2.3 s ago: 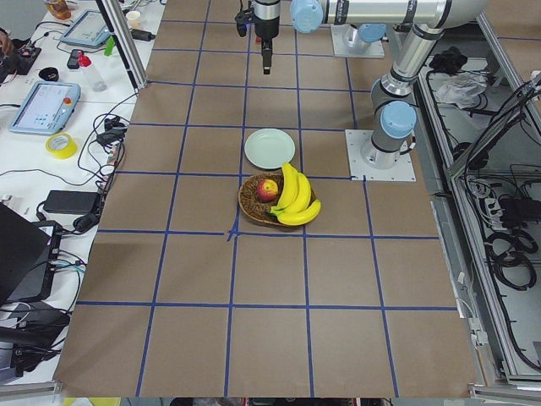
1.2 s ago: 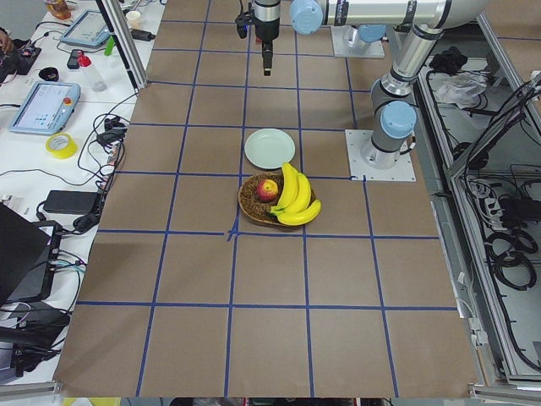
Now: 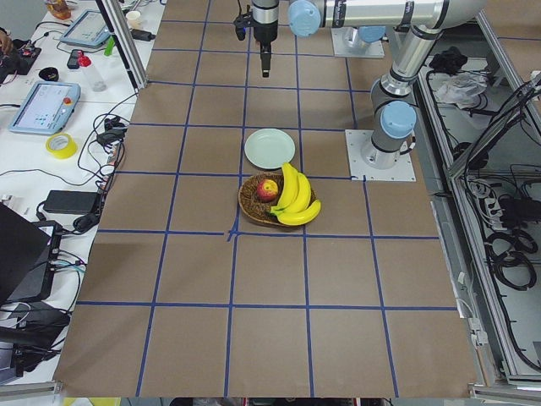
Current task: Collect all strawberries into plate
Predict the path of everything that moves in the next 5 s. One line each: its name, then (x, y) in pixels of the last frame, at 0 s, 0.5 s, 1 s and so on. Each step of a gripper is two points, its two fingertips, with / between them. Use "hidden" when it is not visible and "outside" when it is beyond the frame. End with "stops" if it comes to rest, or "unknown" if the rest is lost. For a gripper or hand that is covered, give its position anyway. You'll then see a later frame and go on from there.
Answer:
robot's right gripper: outside outside outside outside outside outside outside (247, 1)/outside (248, 38)/(248, 28) (253, 60)/(253, 48) (262, 66)/(261, 55)

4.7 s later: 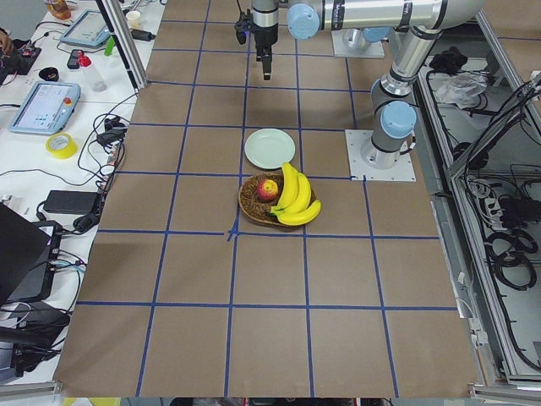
red strawberry: hidden hidden hidden hidden (268, 86) (264, 91) (259, 99) stops
robot's right gripper: (259, 64)/(258, 53) (264, 68)/(263, 57) (266, 69)/(265, 62) (263, 67)/(263, 63) (264, 81)/(265, 77) (271, 97)/(273, 93) (271, 101)/(276, 91) (263, 89)/(268, 78) (252, 46)/(254, 34) (253, 34)/(253, 22) (255, 35)/(252, 23)

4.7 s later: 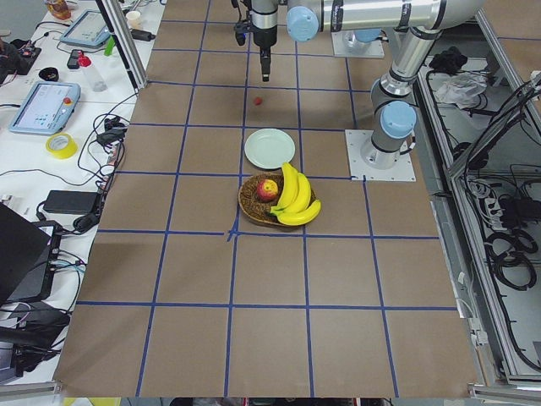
robot's right gripper: (254, 34)/(251, 21) (256, 38)/(254, 26) (255, 44)/(252, 32) (254, 46)/(251, 35) (256, 46)/(254, 35) (258, 47)/(257, 40) (258, 44)/(257, 41) (262, 55)/(263, 51) (272, 84)/(273, 80) (273, 94)/(275, 90) (271, 98)/(274, 92)

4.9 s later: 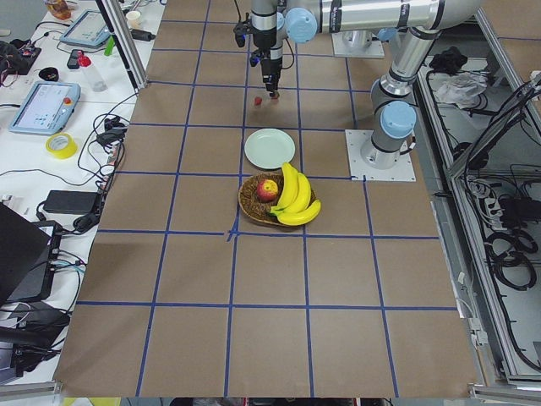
robot's right gripper: (272, 98)/(275, 93) (261, 89)/(267, 78) (252, 47)/(256, 34) (259, 33)/(263, 21) (261, 39)/(265, 28) (259, 41)/(262, 31) (261, 40)/(262, 36) (261, 36)/(261, 32) (258, 49)/(260, 46) (259, 83)/(261, 80) (259, 95)/(262, 92)

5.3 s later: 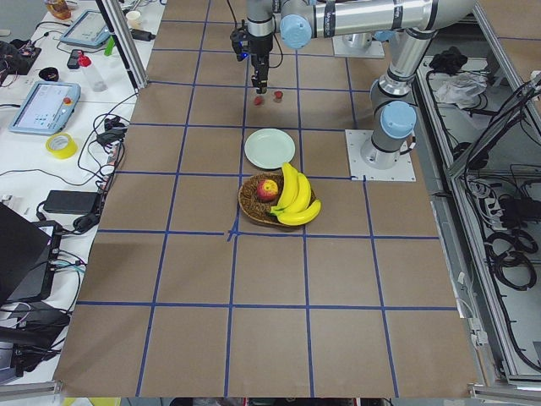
red strawberry: (258, 101) (258, 101) (258, 101) (258, 101) (258, 101) (258, 101) (257, 103) (256, 111) (255, 118) (257, 129) (263, 148)
robot's left gripper: (264, 88)/(262, 72) (263, 89)/(261, 73) (256, 91)/(254, 74) (257, 100)/(252, 84) (258, 104)/(252, 88) (261, 108)/(254, 93) (261, 106)/(257, 98) (255, 101)/(252, 96) (253, 114)/(251, 109) (268, 144)/(266, 139) (275, 156)/(273, 150)
robot's right gripper: (259, 95)/(262, 92) (246, 80)/(254, 71) (239, 30)/(242, 20) outside outside outside stops

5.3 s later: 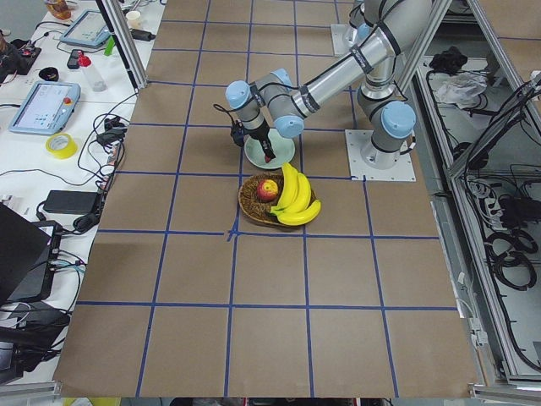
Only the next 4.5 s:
red strawberry: hidden hidden (264, 94) (264, 94) (264, 94) (261, 102) (256, 115) (257, 127) (260, 140) (261, 145)
robot's left gripper: (273, 158)/(268, 145) (260, 126)/(256, 110) (257, 101)/(256, 84) (259, 100)/(259, 85) (261, 99)/(261, 91) (256, 94)/(256, 89) (249, 112)/(249, 106) (263, 142)/(262, 136) (266, 149)/(263, 136) (263, 128)/(260, 112)

